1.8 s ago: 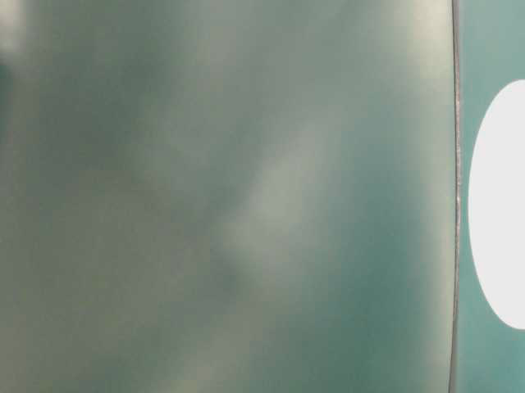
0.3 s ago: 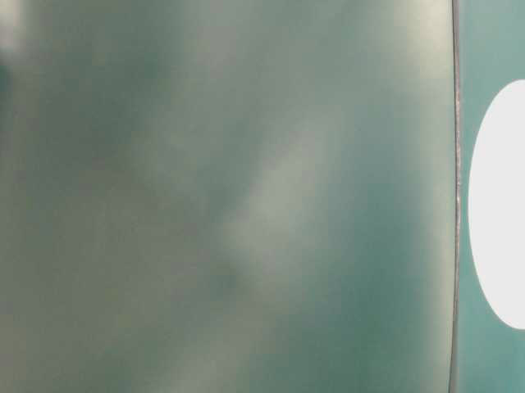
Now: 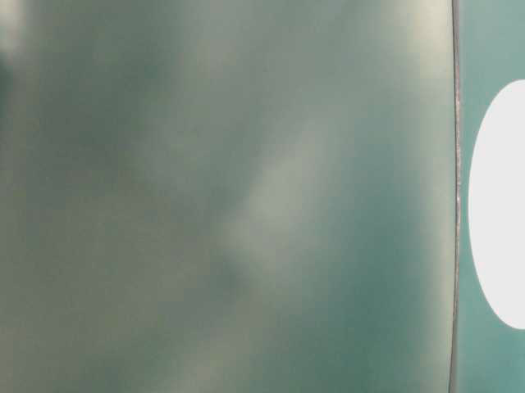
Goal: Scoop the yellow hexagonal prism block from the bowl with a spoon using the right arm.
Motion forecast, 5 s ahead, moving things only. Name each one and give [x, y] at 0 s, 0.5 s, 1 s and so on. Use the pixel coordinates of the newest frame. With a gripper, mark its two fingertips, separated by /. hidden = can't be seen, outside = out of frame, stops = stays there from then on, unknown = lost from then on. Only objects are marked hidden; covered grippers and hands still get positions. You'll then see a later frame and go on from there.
red plastic spoon: hidden hidden hidden hidden hidden hidden [366, 63] [385, 84] [422, 117] [442, 132] [460, 128]
robot's right gripper: outside outside outside outside outside outside outside/[318, 3] [353, 22]/[348, 44] [384, 64]/[378, 83] [397, 101]/[397, 107] [427, 74]/[423, 77]

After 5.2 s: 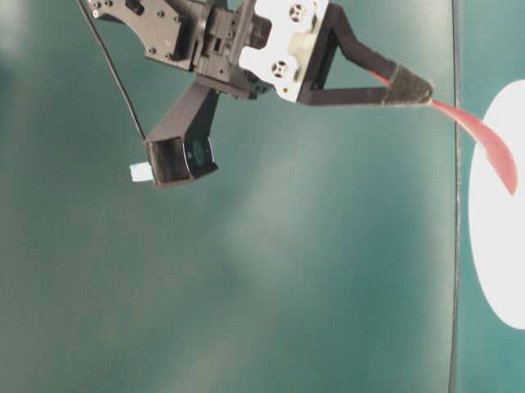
red plastic spoon: [468, 123] [498, 116] [503, 110] [506, 131] [503, 162] [500, 176] [495, 197] [463, 213] [376, 193] [339, 168] [291, 155]
yellow hexagonal block: hidden hidden hidden hidden hidden hidden hidden [487, 276] [395, 256] [355, 228] [292, 202]
robot's right gripper: [428, 81]/[423, 84] [466, 80]/[457, 82] [498, 79]/[485, 82] [514, 121]/[499, 119] [505, 166]/[490, 159] [496, 183]/[483, 174] [480, 198]/[468, 188] [428, 196]/[421, 187] [341, 171]/[341, 167] [300, 139]/[303, 139] [253, 110]/[259, 114]

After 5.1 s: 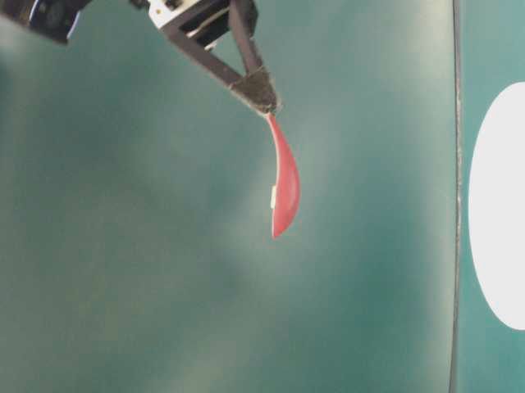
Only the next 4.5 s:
red plastic spoon: [283, 153] [312, 140] [337, 134] [345, 136] stops
yellow hexagonal block: [281, 197] [308, 185] [333, 177] [341, 179] stops
robot's right gripper: [257, 105]/[262, 110] [290, 86]/[291, 95] [312, 78]/[310, 88] [322, 80]/[319, 90] stops

